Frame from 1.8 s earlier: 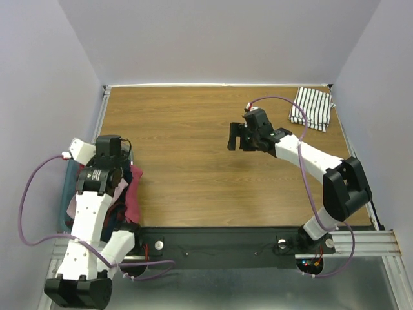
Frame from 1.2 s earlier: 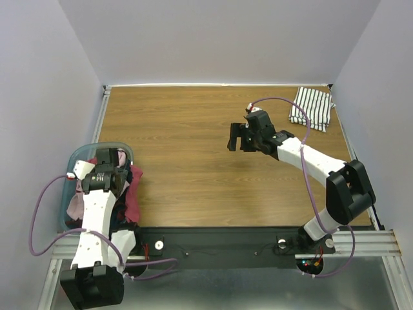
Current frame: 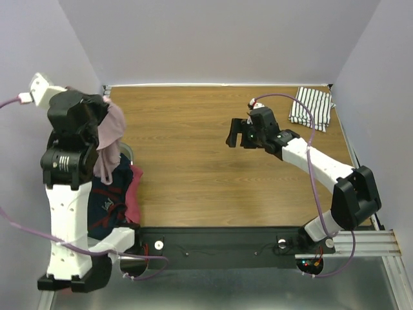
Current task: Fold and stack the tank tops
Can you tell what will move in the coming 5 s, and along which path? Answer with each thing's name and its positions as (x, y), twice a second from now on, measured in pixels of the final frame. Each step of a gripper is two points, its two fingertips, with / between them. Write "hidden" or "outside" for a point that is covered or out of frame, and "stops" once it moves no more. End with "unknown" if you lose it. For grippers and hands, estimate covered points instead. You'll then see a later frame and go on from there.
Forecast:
pink tank top: (108, 136) (188, 130) (221, 152) (216, 173) (216, 173) (216, 173) (217, 173) (218, 173) (218, 171) stops
robot's left gripper: (100, 97)/(100, 97) (189, 92)/(189, 92) (176, 112)/(187, 104) (189, 155)/(198, 150) (186, 171)/(197, 166) (198, 199)/(210, 197) (200, 211)/(213, 210) (204, 210)/(216, 209) (218, 195)/(218, 195) (219, 173)/(219, 173) (222, 162)/(222, 162)
robot's right gripper: (227, 141)/(247, 141) (242, 120)/(264, 124) (242, 127)/(263, 132) (252, 169)/(273, 174) (251, 179)/(270, 185) (254, 189)/(272, 196) (264, 200)/(271, 203) (268, 190)/(270, 191) (273, 166)/(273, 166) (265, 169)/(270, 171) (245, 201)/(254, 202)

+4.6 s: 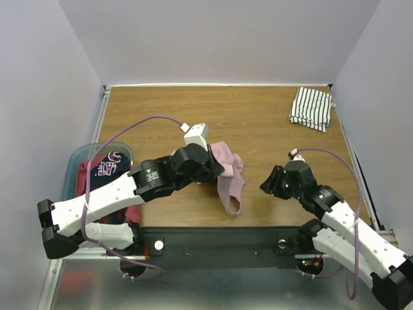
pink tank top: (219, 171) (221, 172) (222, 172) (224, 171) (234, 158) (217, 150) (216, 149) stops
robot's left gripper: (221, 169)/(221, 169) (223, 162)/(223, 162) (222, 163)/(222, 163) (220, 163)/(220, 163) (192, 137)/(192, 137) (188, 87)/(188, 87) (174, 109)/(187, 100) (162, 158)/(171, 151) (161, 176)/(170, 168) (164, 176)/(172, 169) (173, 169)/(173, 169)
robot's right gripper: (260, 186)/(269, 189) (240, 206)/(250, 207) (235, 200)/(246, 202) (242, 197)/(242, 197) (279, 125)/(279, 125) (270, 89)/(270, 89) (247, 104)/(261, 110) (264, 167)/(271, 169) (258, 172)/(265, 174) (256, 173)/(258, 173) (260, 160)/(260, 160)

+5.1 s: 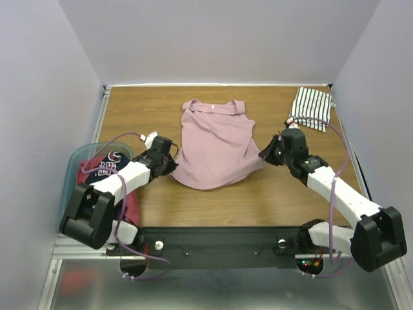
pink tank top: (217, 145) (216, 144) (217, 152) (217, 152) (217, 152) (218, 150) (222, 138) (226, 127) (225, 112) (217, 65) (219, 130)
robot's left gripper: (173, 166)/(173, 166) (173, 155)/(173, 155) (169, 171)/(177, 168) (164, 182)/(173, 177) (164, 187)/(173, 181) (171, 181)/(171, 181) (168, 108)/(168, 108) (145, 52)/(145, 52) (177, 49)/(177, 49) (165, 33)/(165, 33) (177, 148)/(177, 148)
robot's right gripper: (260, 153)/(260, 153) (265, 156)/(265, 156) (267, 177)/(274, 180) (265, 188)/(272, 191) (268, 187)/(268, 187) (269, 177)/(269, 177) (272, 106)/(272, 106) (311, 43)/(311, 43) (277, 47)/(277, 47) (286, 35)/(286, 35) (276, 160)/(276, 160)

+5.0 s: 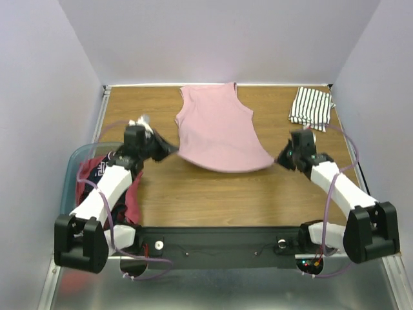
pink tank top: (219, 130) (221, 149) (223, 153) stops
robot's left gripper: (177, 149)/(177, 149) (181, 185)/(181, 185) (177, 197)/(185, 191) (169, 158)/(175, 155) (174, 137)/(182, 134) (177, 136)/(182, 135) (180, 134)/(180, 134) (180, 133)/(180, 133) (179, 134)/(179, 134) stops
robot's right gripper: (276, 160)/(276, 160) (273, 186)/(273, 186) (276, 187)/(283, 194) (244, 173)/(256, 177) (199, 177)/(212, 176) (176, 186)/(188, 182) (173, 196)/(183, 191) (195, 204)/(199, 202) (211, 211)/(217, 209) (176, 195)/(185, 191) (173, 196)/(179, 193)

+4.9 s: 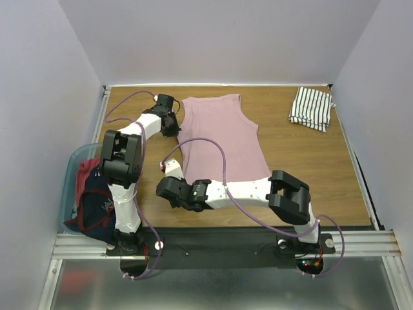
pink tank top: (223, 153) (221, 153) (219, 153) (217, 154) (221, 154) (225, 155) (227, 156) (229, 157) (229, 157) (228, 158) (223, 164)
robot's left gripper: (176, 134)/(176, 134) (176, 134)/(176, 134) (175, 133)/(175, 133) (175, 129)/(175, 129) (194, 123)/(194, 123) (203, 130)/(203, 130) (209, 133)/(210, 133) (209, 134)/(215, 134) (226, 136)/(231, 135) (232, 184)/(234, 184) (219, 196)/(221, 196)
robot's right gripper: (172, 196)/(179, 193) (179, 201)/(186, 198) (176, 196)/(176, 196) (180, 193)/(180, 193) (206, 195)/(206, 195) (216, 200)/(216, 200) (223, 204)/(223, 204) (221, 185)/(233, 186) (257, 129)/(267, 133) (260, 133)/(268, 136) (264, 147)/(272, 151)

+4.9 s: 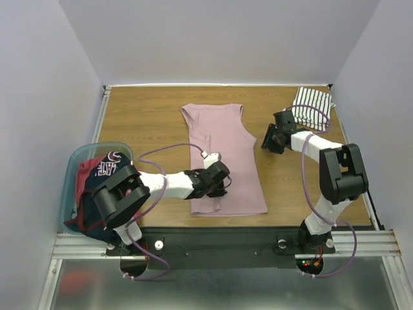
pink tank top: (225, 161) (217, 170) (217, 170) (217, 170) (217, 170) (218, 168) (217, 166) (214, 165) stops
robot's left gripper: (223, 192)/(225, 192) (208, 204)/(213, 204) (246, 212)/(255, 215) (250, 218)/(259, 222) (253, 222)/(257, 224) (257, 219)/(257, 219) (248, 216)/(248, 216) (233, 217)/(233, 217) (222, 219)/(222, 219) (216, 221)/(216, 221) (212, 210)/(219, 210)
robot's right gripper: (263, 147)/(271, 150) (255, 152)/(263, 155) (251, 152)/(259, 155) (254, 152)/(256, 152) (255, 151)/(255, 151) (255, 149)/(256, 149) (252, 141)/(252, 141) (235, 137)/(236, 137) (221, 137)/(221, 137) (216, 139)/(217, 139) (211, 133)/(222, 134)

